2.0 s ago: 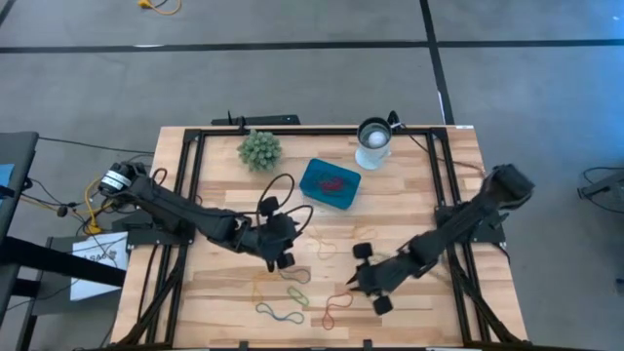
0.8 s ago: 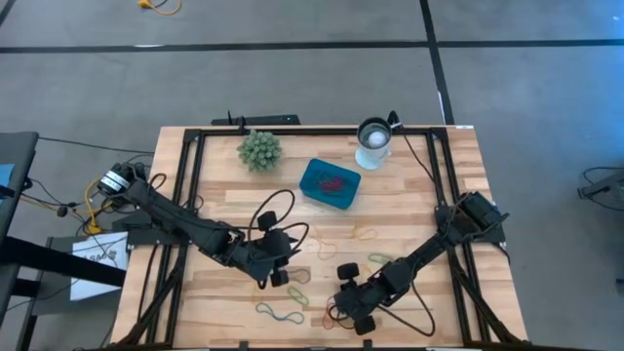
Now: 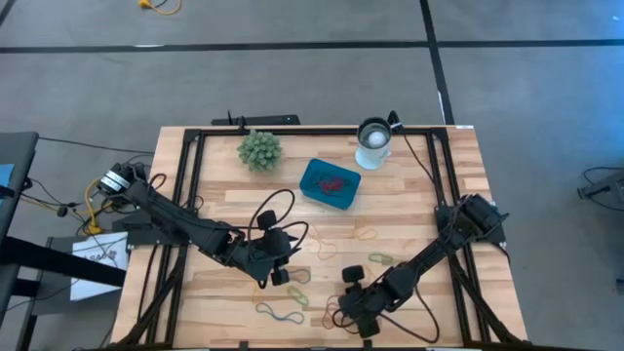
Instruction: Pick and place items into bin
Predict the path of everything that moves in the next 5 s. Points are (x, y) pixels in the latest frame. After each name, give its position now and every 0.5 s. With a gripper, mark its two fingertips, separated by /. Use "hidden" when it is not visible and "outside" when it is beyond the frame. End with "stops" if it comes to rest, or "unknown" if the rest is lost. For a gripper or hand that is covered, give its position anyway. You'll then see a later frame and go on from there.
red rubber band: (335, 308) (334, 308) (334, 241) (333, 190) (330, 181) hidden (335, 183) stops
robot's left gripper: (298, 240)/(300, 247) (298, 236)/(301, 244) (294, 216)/(299, 223) (291, 208)/(296, 215) (291, 209)/(296, 216) (291, 208)/(296, 215) (283, 209)/(288, 216) (269, 223)/(274, 229) (265, 244)/(266, 252) (245, 251)/(246, 259) (258, 263)/(260, 269)
robot's right gripper: (346, 306)/(345, 301) (347, 295)/(347, 295) (347, 220)/(347, 220) (337, 175)/(337, 175) (338, 170)/(338, 170) (335, 175)/(335, 171) (340, 180)/(341, 176) (374, 236)/(373, 231) (374, 250)/(374, 246) (366, 269)/(366, 264) (359, 273)/(359, 268)

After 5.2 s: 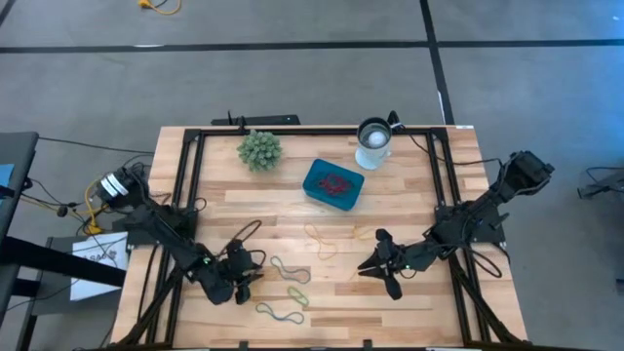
yellow rubber band: (259, 287) (274, 281) (290, 274) (314, 238) (338, 189) (343, 186) stops
robot's left gripper: (262, 269)/(263, 275) (266, 270)/(267, 274) (285, 268)/(285, 268) (323, 205)/(323, 205) (342, 174)/(342, 174) (345, 178)/(345, 178) (347, 178)/(349, 182) (348, 181)/(349, 188) (308, 200)/(309, 206) (287, 193)/(290, 199) (271, 197)/(274, 202)
robot's right gripper: (359, 273)/(358, 269) (358, 274)/(358, 269) (358, 274)/(358, 269) (355, 265)/(355, 261) (354, 265)/(354, 261) (353, 266)/(353, 263) (352, 266)/(353, 262) (361, 266)/(361, 262) (368, 236)/(370, 233) (353, 237)/(355, 234) (357, 233)/(359, 230)

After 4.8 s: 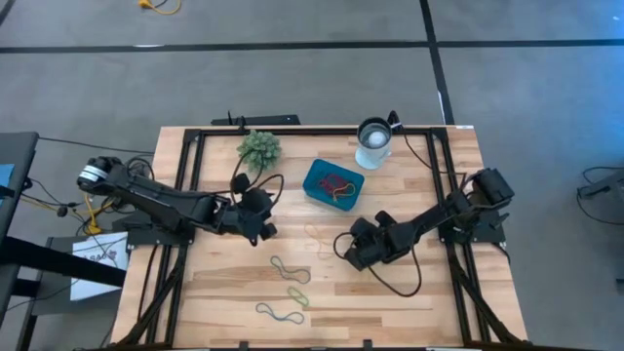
yellow rubber band: hidden hidden hidden (364, 232) hidden (356, 224) (342, 188) hidden hidden hidden (340, 193)
robot's left gripper: (274, 195)/(277, 200) (272, 205)/(275, 210) (274, 207)/(277, 212) (276, 208)/(279, 213) (276, 208)/(279, 213) (276, 208)/(279, 213) (276, 208)/(279, 213) (276, 208)/(279, 213) (275, 208)/(278, 213) (271, 220)/(274, 225) (269, 239)/(271, 244)
robot's right gripper: (356, 235)/(359, 232) (358, 231)/(358, 231) (352, 228)/(352, 228) (364, 237)/(365, 234) (360, 236)/(364, 231) (355, 231)/(355, 231) (344, 190)/(344, 190) (344, 186)/(344, 185) (339, 196)/(342, 192) (358, 235)/(359, 229) (384, 279)/(385, 273)

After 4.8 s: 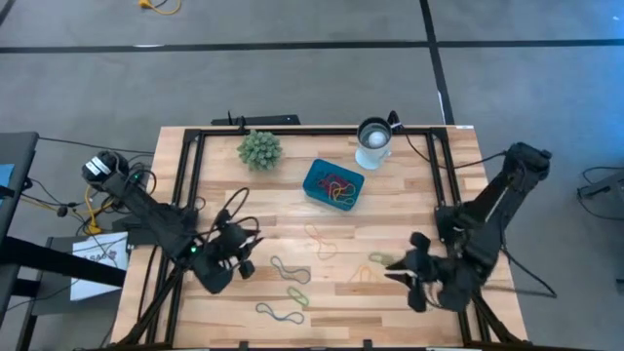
yellow rubber band: (364, 275) (364, 275) (364, 275) (364, 275) (360, 270) (355, 232) (350, 200) hidden hidden (344, 196) (344, 196)
robot's left gripper: (261, 231)/(264, 236) (287, 240)/(289, 244) stops
robot's right gripper: (385, 273)/(386, 267) (372, 282)/(373, 277) (364, 268)/(365, 264) (364, 265)/(365, 261) (356, 262)/(356, 262) (348, 235)/(348, 235) (350, 182)/(350, 182) (346, 182)/(346, 182) (346, 185)/(348, 182) (357, 192)/(360, 188) (376, 212)/(376, 212)

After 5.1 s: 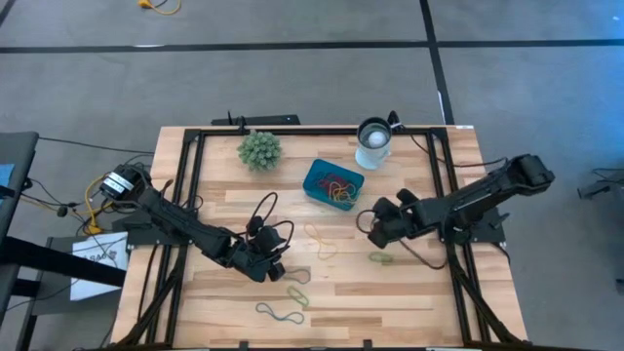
yellow rubber band: (321, 242) (321, 242) (321, 242) (321, 242) (321, 242) (321, 242) (321, 242) (321, 242) (327, 232) (341, 208) (340, 200)
robot's left gripper: (287, 241)/(289, 246) (288, 240)/(290, 245) (288, 240)/(290, 244) (288, 240)/(290, 244) (300, 245)/(302, 250) (330, 255)/(331, 260) (328, 255)/(330, 260) (325, 254)/(327, 259) (329, 255)/(329, 255) (354, 205)/(354, 205) (338, 177)/(338, 177)
robot's right gripper: (379, 214)/(379, 214) (371, 204)/(371, 204) (361, 192)/(361, 192) (348, 184)/(348, 184) (366, 216)/(366, 216) (382, 238)/(382, 238) stops

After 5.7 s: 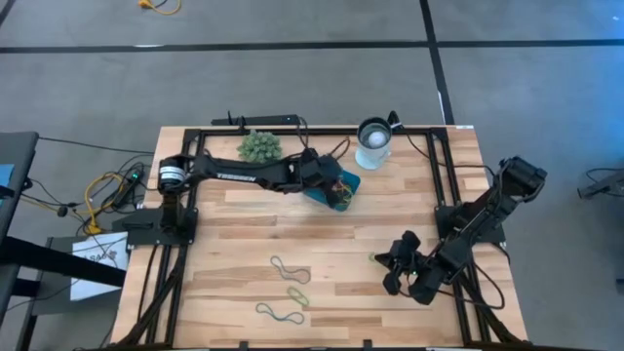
teal rubber band: (280, 313) (280, 313) (280, 313) (280, 313) (280, 313) (280, 313) (280, 313) (289, 302) (312, 216) (323, 168) (320, 173)
robot's left gripper: (336, 175)/(336, 175) (345, 187)/(345, 188) (344, 197)/(346, 203) (296, 205)/(298, 214) (272, 268)/(275, 276) (281, 313)/(281, 322) (280, 315)/(280, 319) (293, 299)/(293, 299) (318, 210)/(318, 210) (326, 171)/(326, 171) (326, 179)/(326, 179)
robot's right gripper: (375, 257)/(375, 257) (375, 260)/(375, 260) (376, 267)/(376, 267) (376, 274)/(376, 274) (374, 277)/(374, 277) (371, 270)/(371, 270) (367, 263)/(367, 263) stops

